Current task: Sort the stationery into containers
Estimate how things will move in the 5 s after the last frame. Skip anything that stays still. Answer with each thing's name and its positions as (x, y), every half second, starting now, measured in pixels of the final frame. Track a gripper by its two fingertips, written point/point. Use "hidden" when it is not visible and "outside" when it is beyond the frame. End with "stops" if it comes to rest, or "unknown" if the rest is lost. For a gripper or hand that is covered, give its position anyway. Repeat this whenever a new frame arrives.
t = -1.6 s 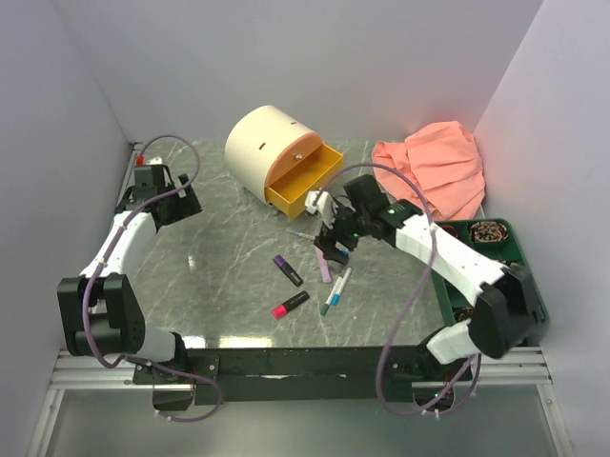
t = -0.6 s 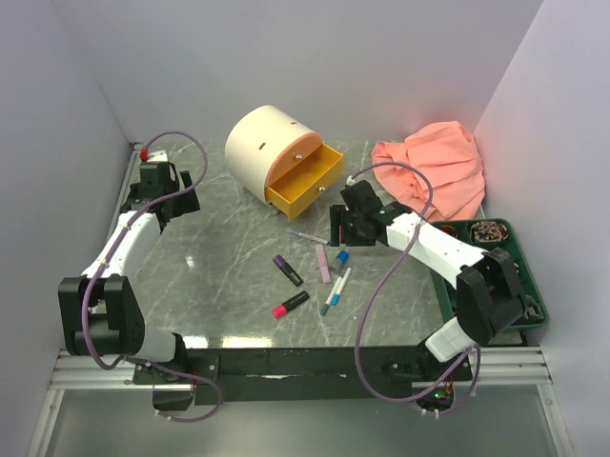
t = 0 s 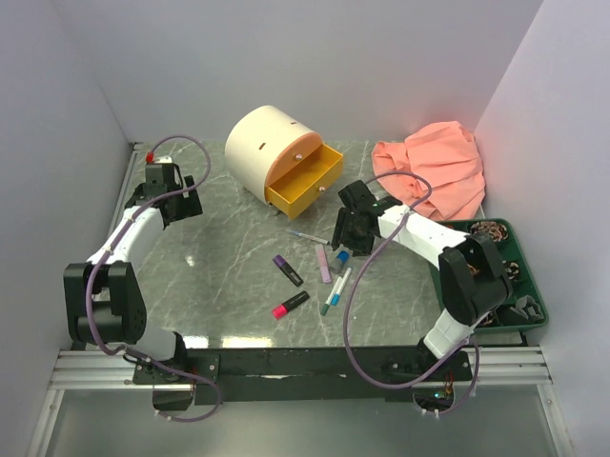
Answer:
small blue-capped grey item: (340, 259) (340, 259) (340, 259) hidden (317, 160) (315, 166) hidden (305, 168) hidden hidden hidden
robot's left gripper: (162, 218)/(194, 210) (162, 218)/(193, 210) (163, 221)/(194, 213) (144, 214)/(174, 202) (148, 212)/(175, 200) (157, 206)/(183, 195) (168, 202)/(194, 193) (169, 197)/(195, 188) (173, 186)/(199, 179) (193, 156)/(215, 152) (205, 157)/(226, 153)
robot's right gripper: (336, 249)/(353, 254) (337, 254)/(351, 259) (338, 256)/(346, 258) (336, 204)/(344, 204) (323, 169)/(332, 167) (312, 166)/(320, 163) (310, 170)/(318, 166) (307, 169)/(335, 158) (324, 186)/(324, 186) (320, 183)/(320, 183) (308, 172)/(308, 172)

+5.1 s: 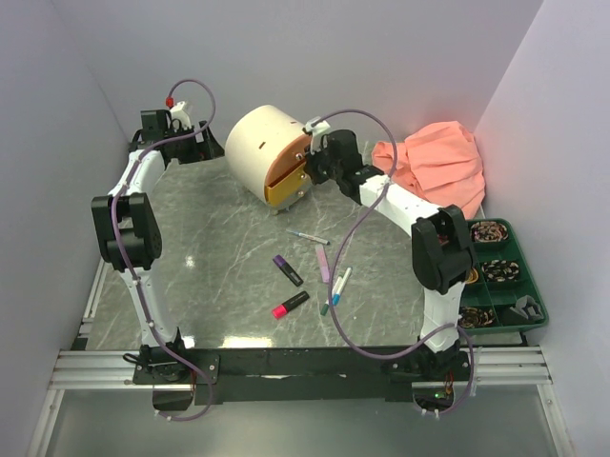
orange drawer: (293, 158) (293, 158) (293, 158) (293, 158) (293, 158) (293, 158) (293, 158) (297, 161) (304, 165) (309, 168) (311, 169)
robot's left gripper: (205, 157)/(226, 153) (204, 157)/(225, 153) (174, 164)/(197, 158) (174, 176)/(199, 170) (178, 181)/(203, 175) (179, 183)/(204, 178) (181, 183)/(206, 178) (180, 182)/(205, 177) (179, 175)/(205, 170) (183, 173)/(208, 169) (186, 171)/(212, 168)
robot's right gripper: (305, 169)/(305, 169) (304, 169)/(304, 169) (314, 161)/(325, 163) (304, 163)/(307, 172) (302, 148)/(305, 156) (297, 152)/(301, 159) (295, 154)/(298, 160) (299, 159)/(300, 161) (321, 165)/(322, 168) (330, 172)/(331, 175) (330, 162)/(334, 169)

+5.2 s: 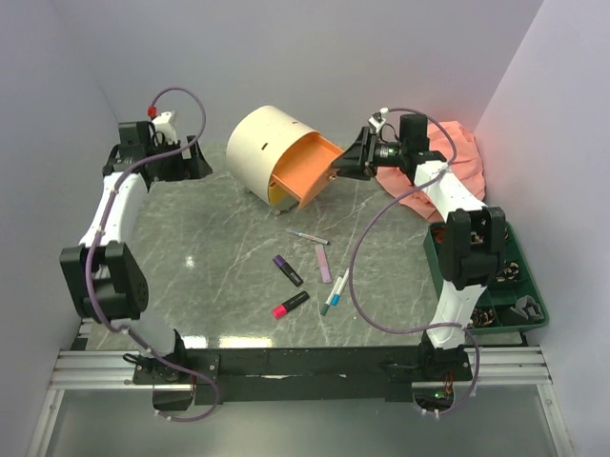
black highlighter with purple cap: (288, 270) (288, 270) (288, 270) (288, 270) (288, 270) (288, 270) (288, 270) hidden hidden (306, 159) (303, 169)
robot's left gripper: (185, 172)/(212, 170) (238, 210)/(259, 231) (259, 232)/(254, 266) (294, 240)/(281, 260) (302, 262)/(290, 277) (297, 267)/(288, 279) (292, 271)/(289, 277) (314, 208)/(311, 216) (311, 165)/(312, 174) (316, 150)/(320, 157) (306, 148)/(317, 165)
robot's right gripper: (332, 165)/(337, 173) (361, 196)/(371, 198) (380, 207)/(392, 203) (385, 222)/(396, 217) stops

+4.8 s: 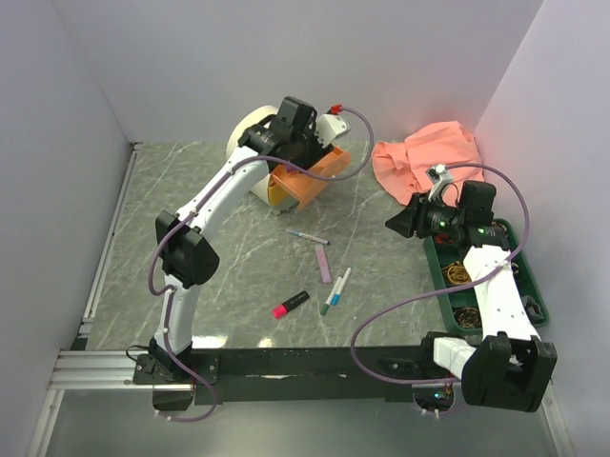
black highlighter with pink cap: (291, 305) (291, 305) (291, 305) (291, 305) (291, 305) (298, 313) (303, 319) (303, 319) hidden hidden hidden
white pen with green cap: (332, 296) (332, 296) (332, 296) (332, 296) (332, 296) (332, 296) (332, 296) (332, 296) (335, 288) (340, 273) (343, 265)
robot's left gripper: (305, 150)/(314, 164) (301, 147)/(313, 171) (269, 266)/(277, 287) (278, 277)/(289, 296) (289, 291)/(298, 309) (300, 301)/(300, 301) (286, 290)/(294, 306) (299, 293)/(300, 311) (305, 310)/(305, 328) (300, 309)/(301, 325) (311, 292)/(311, 292)

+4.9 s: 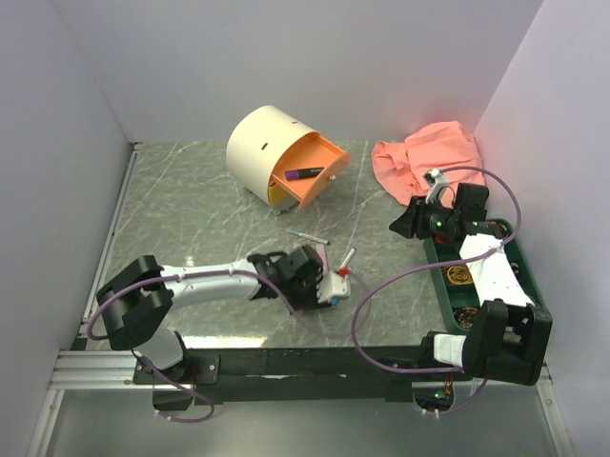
black highlighter with pink cap: hidden hidden (367, 294) (367, 294) (368, 295) (367, 295) (357, 247) (329, 165) (311, 140) (314, 149) (318, 159)
white pen with blue cap: (341, 287) (348, 289) (354, 290) stops
robot's left gripper: (309, 307)/(309, 307) (316, 207)/(316, 207) (320, 202)/(324, 223) (304, 176)/(322, 202) (207, 132)/(245, 148) (162, 141)/(204, 150) (159, 140)/(202, 149) (168, 142)/(208, 154) (164, 138)/(204, 149) (195, 143)/(230, 160) (300, 206)/(316, 239)
robot's right gripper: (390, 226)/(398, 224) (395, 207)/(403, 206) (395, 213)/(405, 213) (381, 257)/(396, 260) (364, 284)/(379, 288) (362, 295)/(371, 297) (366, 274)/(375, 275) (325, 150)/(333, 150) (303, 144)/(310, 145) (308, 137)/(322, 140) (375, 161)/(390, 163)

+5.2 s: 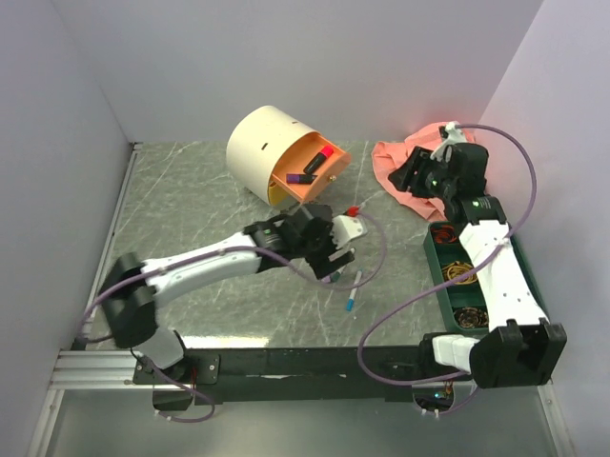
lilac highlighter: (323, 264) (323, 264) (323, 264) (323, 264) (322, 265) (313, 232) (302, 174) hidden hidden (304, 161) (304, 161)
robot's left gripper: (321, 234)/(335, 264) (324, 244)/(345, 263) (309, 258)/(331, 272) (318, 260)/(329, 267) (322, 263)/(327, 267) (328, 252)/(332, 258) (323, 152)/(328, 160) (304, 147)/(314, 157) (279, 112)/(309, 136) (195, 130)/(233, 142) (149, 141)/(190, 144)
robot's right gripper: (390, 176)/(405, 179) (401, 192)/(416, 197) (404, 194)/(418, 200) (407, 198)/(421, 205) (408, 199)/(421, 206) (409, 196)/(423, 203) (410, 194)/(422, 202) (409, 195)/(422, 202) (375, 228)/(384, 216) (353, 260)/(346, 245) (352, 263)/(344, 253)

